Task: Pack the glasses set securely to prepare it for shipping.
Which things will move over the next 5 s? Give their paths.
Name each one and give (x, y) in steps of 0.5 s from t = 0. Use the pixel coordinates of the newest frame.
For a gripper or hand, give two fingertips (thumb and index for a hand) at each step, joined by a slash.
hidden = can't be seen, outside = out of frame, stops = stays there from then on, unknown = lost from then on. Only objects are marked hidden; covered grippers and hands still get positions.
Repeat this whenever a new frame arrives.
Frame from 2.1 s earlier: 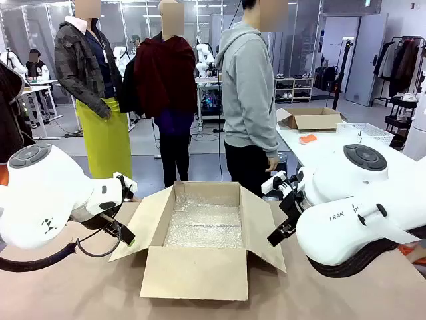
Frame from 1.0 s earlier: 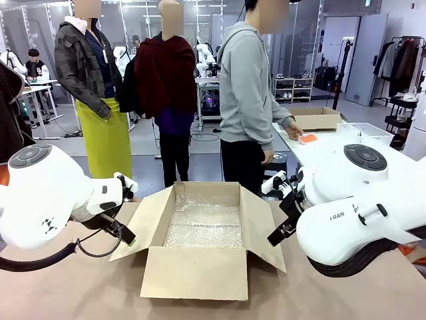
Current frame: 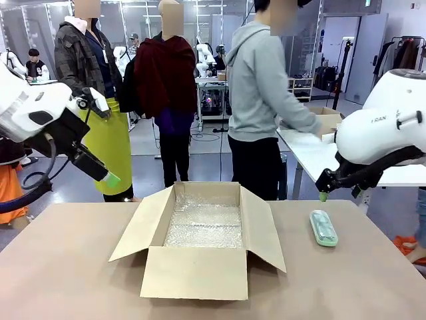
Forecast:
green glasses case: (324, 228) (324, 228) (324, 228) (324, 228) (324, 228) (324, 228) (325, 229) (325, 226) (327, 203) (328, 203) (301, 191)
pink glasses case: hidden hidden hidden hidden hidden (301, 102) (300, 101) (299, 103) (296, 107) (291, 110) hidden
hand on the left: (326, 129)/(328, 135) outside outside (317, 99)/(319, 101) (313, 98)/(316, 100) (307, 98)/(311, 99) (308, 92)/(313, 94) (301, 102)/(306, 105) (294, 111)/(299, 115) (292, 110)/(297, 114) outside
robot's right gripper: (353, 197)/(321, 199) (353, 204)/(320, 203) (353, 208)/(321, 205) (340, 217)/(311, 212) (338, 225)/(309, 219) (336, 231)/(307, 225) (332, 234)/(310, 229) (330, 230)/(314, 227) (331, 207)/(312, 206) (331, 207)/(312, 205) (323, 197)/(306, 199)

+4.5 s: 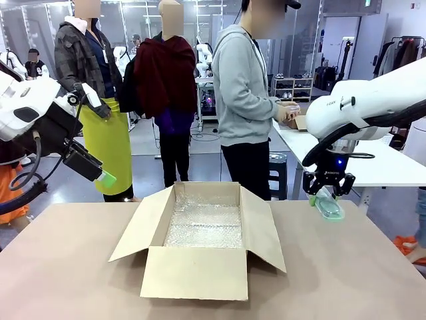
green glasses case: (328, 203) (301, 191) (274, 178) (237, 175) (216, 185) (210, 203) (210, 214) stops
robot's right gripper: (331, 207)/(312, 205) (323, 197)/(306, 199) (278, 174)/(268, 182) (232, 174)/(228, 184) (215, 183)/(211, 194) (208, 202)/(205, 213) (208, 211)/(205, 223) (208, 204)/(204, 222) (209, 203)/(205, 221) (209, 203)/(205, 221) (208, 200)/(204, 218)

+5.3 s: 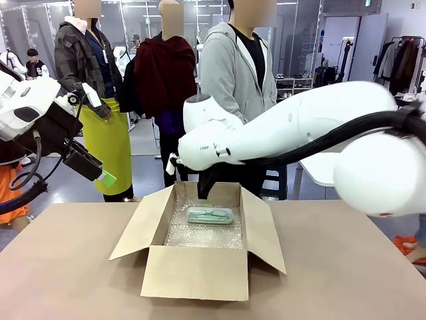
robot's right gripper: (209, 182)/(204, 201) (226, 166)/(220, 185) (278, 160)/(262, 178) (320, 177)/(295, 187) (351, 178)/(324, 184) stops

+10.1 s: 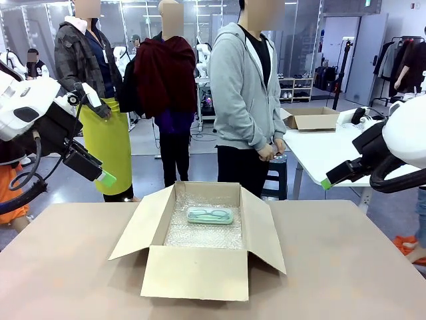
pink glasses case: (272, 150) (272, 149) (275, 151) (292, 184) (310, 216) (327, 233) (331, 236) stops
hand on the left: (274, 153)/(271, 159) (274, 151)/(271, 157) (278, 153)/(274, 161) (296, 178)/(288, 188) (314, 203)/(301, 215) (335, 220)/(321, 234) (303, 190)/(303, 199) (299, 176)/(304, 182) (306, 168)/(314, 172) (311, 159)/(320, 161) (306, 148)/(311, 151)
robot's right gripper: (350, 180)/(323, 186) (350, 180)/(323, 186) (350, 180)/(323, 186) (350, 180)/(323, 186) (350, 180)/(323, 186) (350, 180)/(323, 186) (350, 180)/(323, 186) (357, 182)/(328, 185) (361, 187)/(331, 185) (349, 214)/(319, 212) (350, 225)/(320, 223)

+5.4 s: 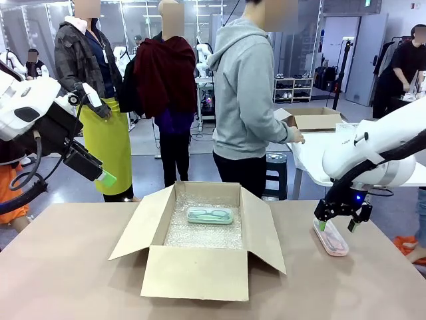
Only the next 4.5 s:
pink glasses case: (331, 236) (331, 236) (331, 236) (332, 237) (334, 231) (339, 211) (340, 199) (334, 197) (311, 184) (268, 184)
shallow cardboard box: (311, 119) (311, 119) (311, 119) (311, 119) (311, 119) (311, 119) (311, 118) (309, 114) (309, 112) (321, 130)
hand on the left: (302, 139)/(304, 143) (301, 150)/(299, 154) (321, 149)/(317, 155) (334, 148)/(331, 154) (335, 149)/(333, 156) (328, 154)/(325, 161) (324, 158)/(320, 164) (320, 149)/(319, 155) outside (337, 123)/(330, 129)
hand on the right: outside outside (304, 118)/(310, 119) outside outside outside (311, 119)/(318, 113) (291, 112)/(296, 113) (284, 110)/(288, 116) outside
robot's right gripper: (350, 232)/(320, 230) (348, 235)/(319, 233) (343, 237)/(314, 235) (340, 240)/(315, 239) (336, 237)/(319, 237) (343, 213)/(323, 212) (342, 203)/(322, 203) (342, 203)/(322, 204) (307, 184)/(298, 193) (272, 180)/(271, 191)

